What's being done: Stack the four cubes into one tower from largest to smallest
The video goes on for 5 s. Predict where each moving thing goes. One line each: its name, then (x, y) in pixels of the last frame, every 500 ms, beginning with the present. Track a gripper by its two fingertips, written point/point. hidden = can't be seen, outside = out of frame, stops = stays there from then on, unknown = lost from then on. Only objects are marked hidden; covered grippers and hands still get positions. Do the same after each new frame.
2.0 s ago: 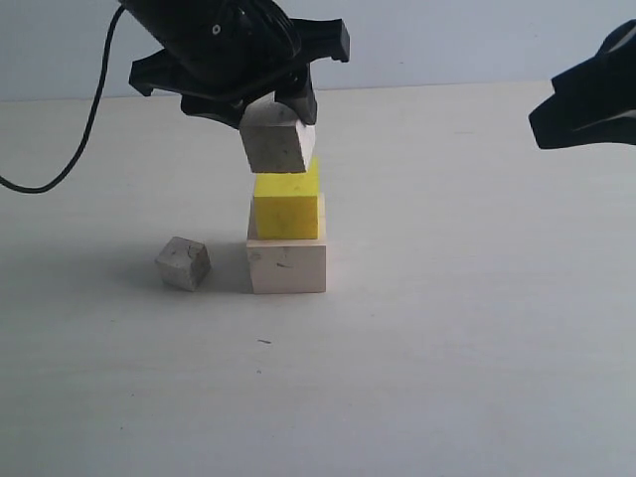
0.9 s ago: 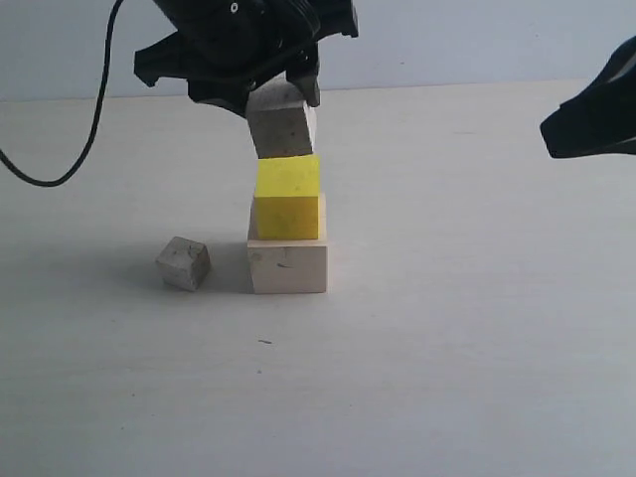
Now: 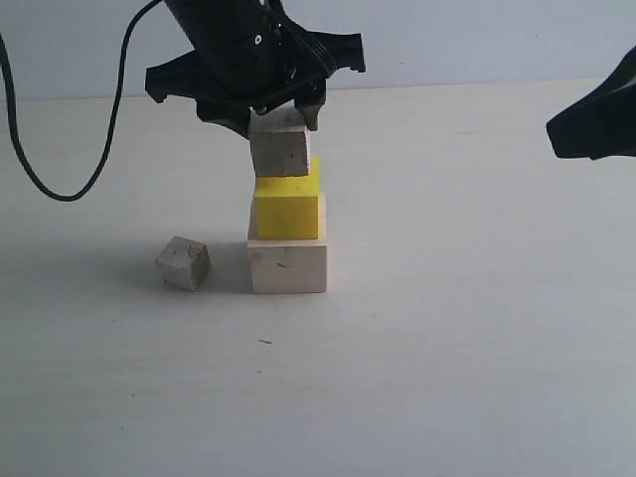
medium wooden cube: (279, 141) (285, 150) (282, 149) (282, 151) (282, 154) stops
robot's left gripper: (253, 127)/(314, 118) (259, 135)/(320, 127) (255, 134)/(316, 126) (255, 137)/(316, 129) (256, 139)/(316, 131) (253, 143)/(315, 134) (254, 143)/(318, 136) (255, 140)/(319, 134) (240, 128)/(329, 118) (167, 81)/(272, 79) (167, 112)/(211, 131)

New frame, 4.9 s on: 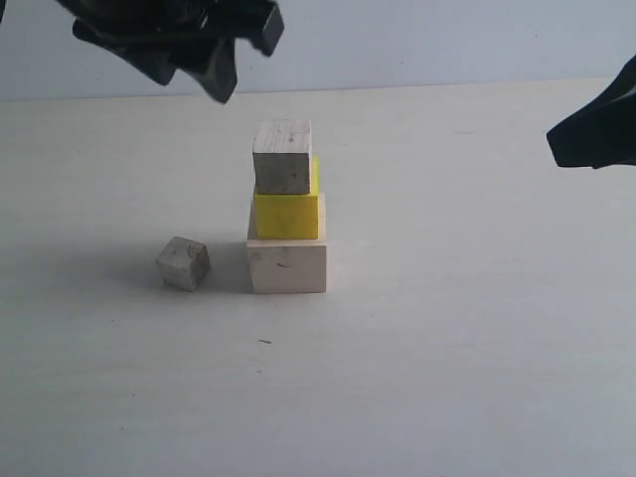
small wooden cube: (183, 263) (183, 263) (183, 263) (183, 263) (183, 263) (183, 263) (183, 263) (183, 263) (183, 263) (184, 265) (174, 245)
robot's left gripper: (173, 78)/(232, 97) (70, 190)/(107, 212) (40, 181)/(80, 195) (82, 233)/(117, 244) (132, 218)/(182, 231) (155, 237)/(202, 252) (159, 246)/(205, 261) (160, 246)/(205, 260) (160, 244)/(205, 258) (161, 250)/(205, 264) (159, 248)/(193, 262)
robot's right gripper: (553, 150)/(553, 150) (552, 151)/(552, 151) (546, 154)/(547, 154) (543, 164)/(543, 164) (538, 166)/(539, 166) stops

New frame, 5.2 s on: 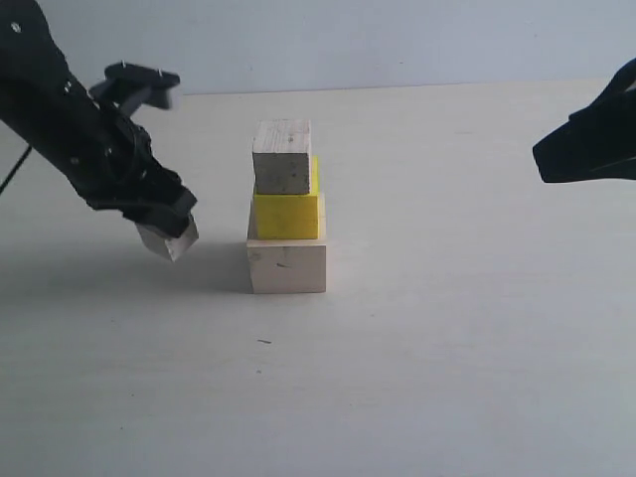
small wooden cube: (167, 232) (147, 79) (187, 73) (234, 70) (281, 67) (291, 82) (275, 77) (271, 103) (274, 117) (275, 113) (280, 99)
robot's left gripper: (149, 214)/(184, 229) (122, 61)/(169, 68) (164, 61)/(212, 59) (184, 46)/(243, 40) (254, 56)/(312, 47) (262, 71)/(318, 63) (246, 65)/(304, 58) (243, 85)/(301, 80) (247, 103)/(303, 99) (247, 102)/(303, 99) (253, 85)/(309, 81)
robot's right gripper: (537, 167)/(537, 167) (537, 167)/(537, 167) (537, 167)/(537, 167) (537, 167)/(537, 167) (556, 130)/(556, 130) stops

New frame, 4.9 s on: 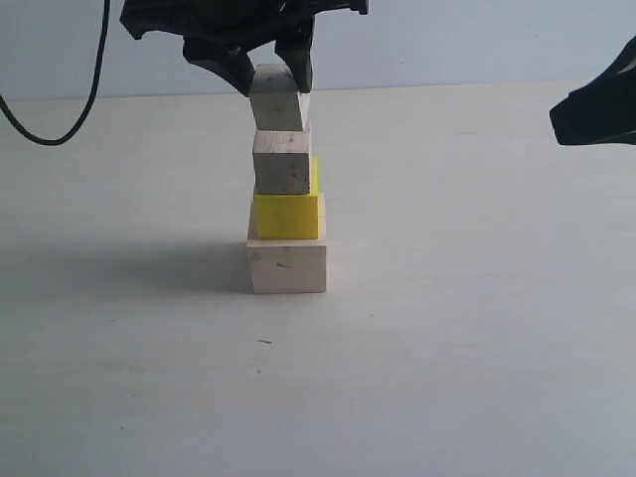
small wooden cube: (279, 97) (281, 106) (282, 106) (276, 106) (275, 109) (278, 112) (279, 113) (279, 114) (276, 114) (276, 114) (280, 117)
robot's left gripper: (252, 84)/(308, 79) (254, 92)/(309, 88) (257, 93)/(313, 90) (252, 93)/(308, 91) (248, 93)/(304, 91) (252, 96)/(308, 93) (252, 96)/(308, 93) (253, 101)/(308, 98) (248, 97)/(303, 96) (248, 97)/(303, 96) (254, 101)/(309, 98)

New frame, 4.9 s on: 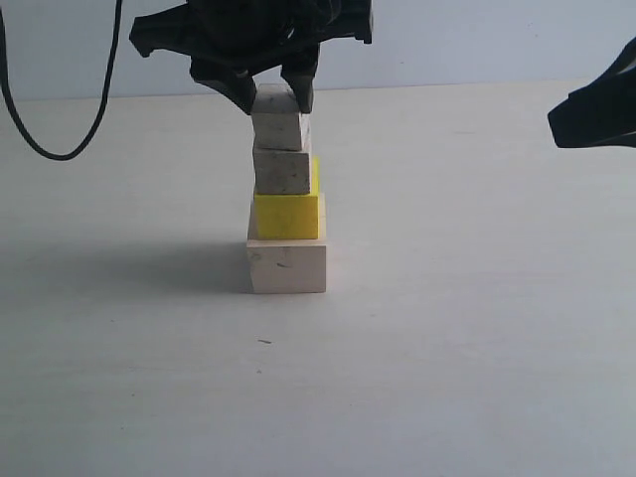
robot's left gripper: (254, 101)/(309, 98) (253, 101)/(309, 98) (251, 101)/(311, 98) (240, 102)/(323, 97) outside (11, 101)/(12, 102) (32, 137)/(33, 137) (37, 141)/(38, 141) stops
robot's right gripper: (553, 131)/(554, 131) (554, 132)/(554, 132) (554, 134)/(555, 133) (554, 134)/(555, 133) (554, 134)/(555, 133) (474, 126)/(475, 126) (354, 81)/(355, 81) (321, 103)/(322, 104) (321, 116)/(321, 116) (312, 114)/(312, 115) (310, 109)/(310, 109)

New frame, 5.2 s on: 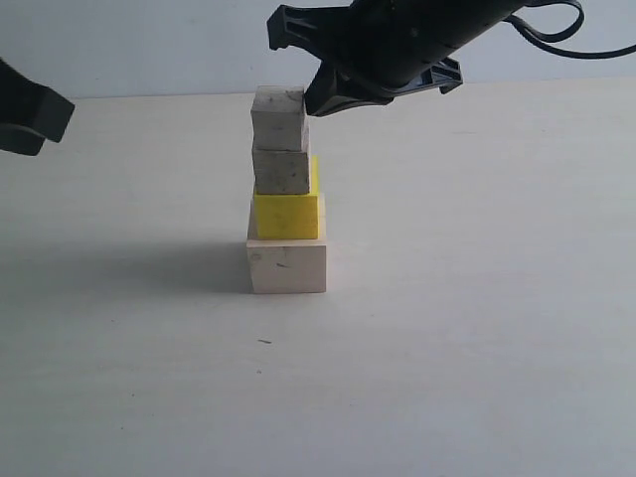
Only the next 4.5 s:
robot's left gripper: (40, 139)/(41, 139) (40, 139)/(41, 139) (40, 139)/(41, 139) (21, 78)/(22, 78) (27, 161)/(28, 161) (28, 163)/(29, 163) (26, 162)/(27, 163) outside outside outside
robot's right gripper: (310, 107)/(310, 107) (309, 116)/(310, 116) (317, 114)/(317, 114) outside outside outside stops

